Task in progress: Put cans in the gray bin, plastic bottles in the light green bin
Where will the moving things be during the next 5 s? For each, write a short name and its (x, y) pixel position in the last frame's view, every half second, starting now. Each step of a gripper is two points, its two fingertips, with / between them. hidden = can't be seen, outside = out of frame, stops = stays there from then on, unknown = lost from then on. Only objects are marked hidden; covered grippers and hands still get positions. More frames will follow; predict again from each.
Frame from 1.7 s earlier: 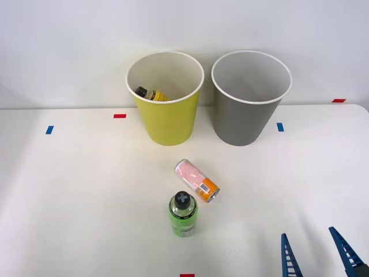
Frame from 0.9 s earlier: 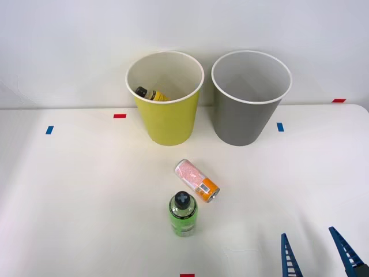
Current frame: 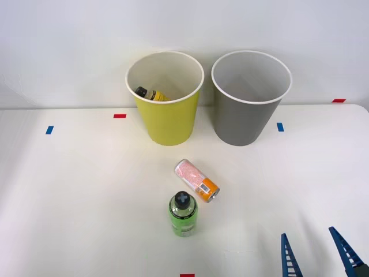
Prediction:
robot's right gripper: (286, 237)/(330, 230) (286, 237)/(330, 230) (286, 237)/(330, 230) (286, 237)/(330, 230) (286, 237)/(330, 230) (286, 237)/(330, 230) (283, 243)/(327, 233) (266, 258)/(306, 233) (245, 257)/(281, 228) (219, 249)/(251, 213) (210, 251)/(241, 212)

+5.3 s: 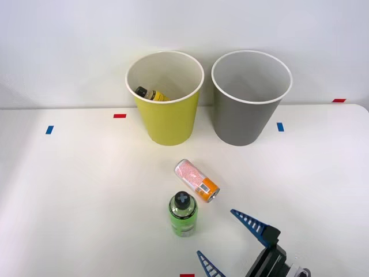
green-label plastic bottle: (183, 214) (183, 214) (183, 214) (183, 214) (184, 213) (185, 211) (187, 209) (195, 199) (208, 176) (215, 148) (206, 103)
robot's right gripper: (200, 253)/(231, 214) (187, 237)/(219, 202) (173, 224)/(205, 193) (166, 213)/(198, 183) (165, 212)/(197, 182) (161, 211)/(191, 183) (173, 200)/(180, 193) (181, 190)/(188, 184) (196, 167)/(203, 161) (202, 137)/(209, 132) (209, 101)/(216, 97)

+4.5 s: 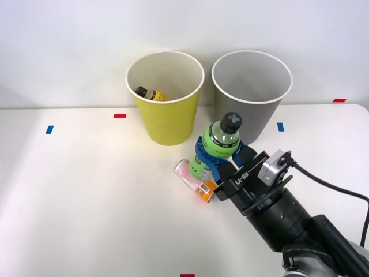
green-label plastic bottle: (216, 147) (206, 100) (194, 56) (172, 35) (164, 27) (162, 34) (170, 58) (178, 85) (179, 99) (176, 102) (176, 102)
robot's right gripper: (203, 135)/(210, 130) (207, 99)/(215, 95) (183, 34)/(191, 32) (161, 14)/(169, 13) (153, 10)/(161, 9) (146, 9)/(165, 7) (138, 12)/(178, 7) (146, 7)/(186, 2) (174, 27)/(216, 22) (209, 73)/(251, 63) (254, 128)/(298, 119)

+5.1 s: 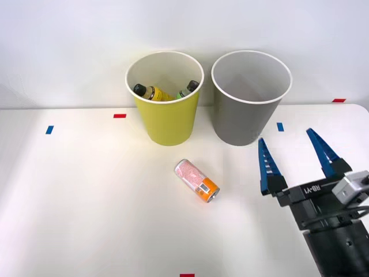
robot's right gripper: (264, 140)/(308, 132) (286, 169)/(332, 164) (295, 183)/(343, 181) (296, 187)/(343, 185) (285, 197)/(329, 197) (273, 214)/(317, 207) (271, 221)/(315, 215) (277, 223)/(319, 219) (273, 230)/(313, 225) (277, 250)/(327, 245) (280, 264)/(332, 261)

